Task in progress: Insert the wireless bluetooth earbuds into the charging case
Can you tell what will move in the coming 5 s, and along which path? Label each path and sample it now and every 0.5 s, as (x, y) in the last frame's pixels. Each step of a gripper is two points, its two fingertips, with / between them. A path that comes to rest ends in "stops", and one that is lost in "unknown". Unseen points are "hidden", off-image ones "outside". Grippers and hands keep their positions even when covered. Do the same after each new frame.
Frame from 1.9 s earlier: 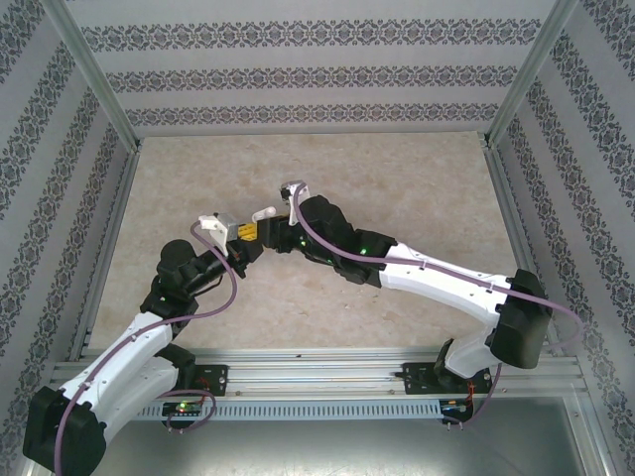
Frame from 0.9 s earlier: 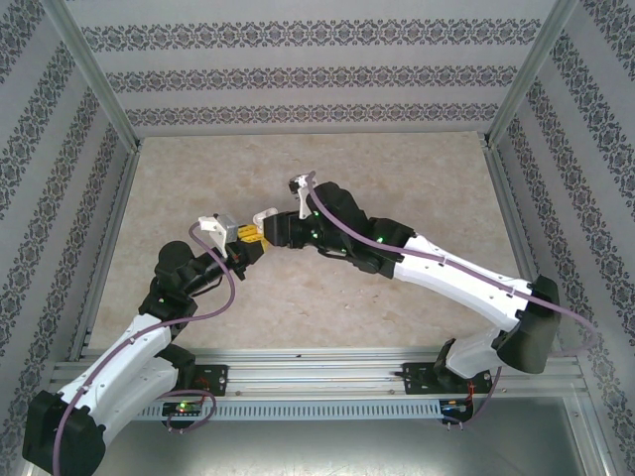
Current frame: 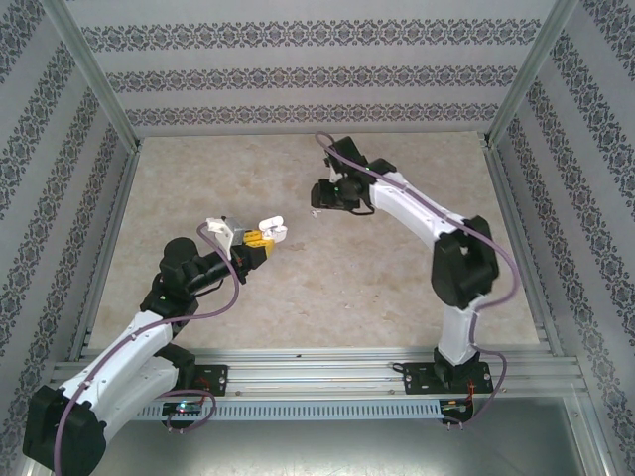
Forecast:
white earbud: (316, 213) (316, 213) (316, 213) (316, 213) hidden hidden (312, 230) (312, 230) (314, 233) (316, 235) hidden
robot's right gripper: (317, 202)/(332, 203) (307, 194)/(320, 194) (311, 208)/(322, 209) (312, 218)/(321, 217) (303, 243)/(316, 244) (308, 229)/(322, 230) (308, 218)/(321, 216) (304, 231)/(315, 229) (306, 232)/(314, 230) (314, 229)/(320, 227) (312, 208)/(319, 205)

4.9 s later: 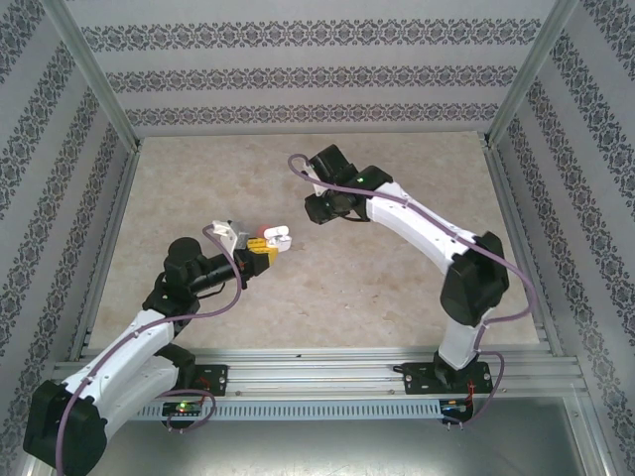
white charging case: (278, 239) (282, 234) (282, 233) (282, 232) (282, 231) (283, 231) (283, 231) (285, 229) (287, 227) (288, 224) (293, 226)
white earbud: (273, 242) (276, 236) (276, 234) (277, 233) (277, 232) (278, 232) (279, 232) (280, 231) (281, 229) (282, 227) (287, 228)
robot's left gripper: (273, 246)/(275, 249) (276, 240)/(278, 243) (277, 237)/(280, 240) (278, 236)/(280, 239) (278, 235)/(281, 238) (279, 234)/(281, 237) (281, 236)/(283, 239) (282, 236)/(284, 238) (283, 232)/(285, 235) (283, 230)/(285, 234) (288, 232)/(289, 236)
robot's right gripper: (313, 212)/(320, 209) (304, 211)/(311, 207) (292, 218)/(299, 213) (289, 223)/(296, 218) (288, 224)/(294, 219) (291, 225)/(296, 219) (289, 231)/(295, 225) (289, 231)/(296, 224) (288, 229)/(298, 222) (294, 222)/(307, 214) (317, 205)/(328, 207)

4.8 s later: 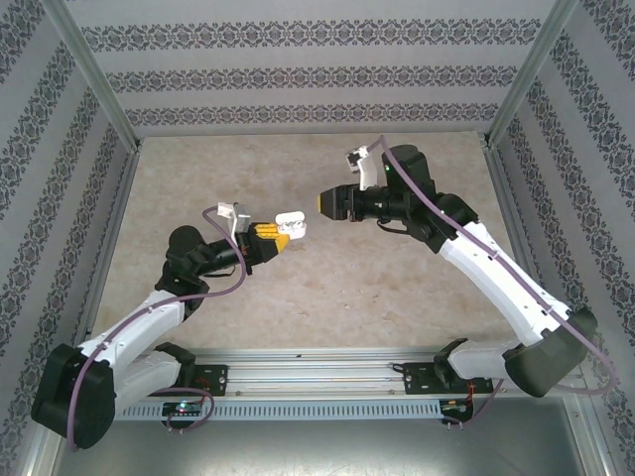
white charging case: (291, 225) (298, 227) (297, 225) (296, 231) (295, 249) (290, 274) (289, 284) stops
robot's left gripper: (285, 232)/(287, 235) (292, 232)/(292, 236) (291, 230)/(291, 233) (290, 232)/(292, 235) (288, 254)/(290, 255) (282, 281)/(288, 282) (270, 280)/(286, 282) (246, 230)/(276, 242) (191, 221)/(227, 227) (192, 224)/(227, 227) (187, 219)/(221, 220)
robot's right gripper: (317, 202)/(330, 200) (303, 209)/(312, 213) (295, 211)/(301, 215) (309, 206)/(313, 207) (339, 208)/(350, 208) (352, 216)/(364, 219) (348, 238)/(362, 241) (398, 220)/(434, 225) (433, 240)/(470, 249) (434, 229)/(469, 238) (423, 224)/(457, 230)

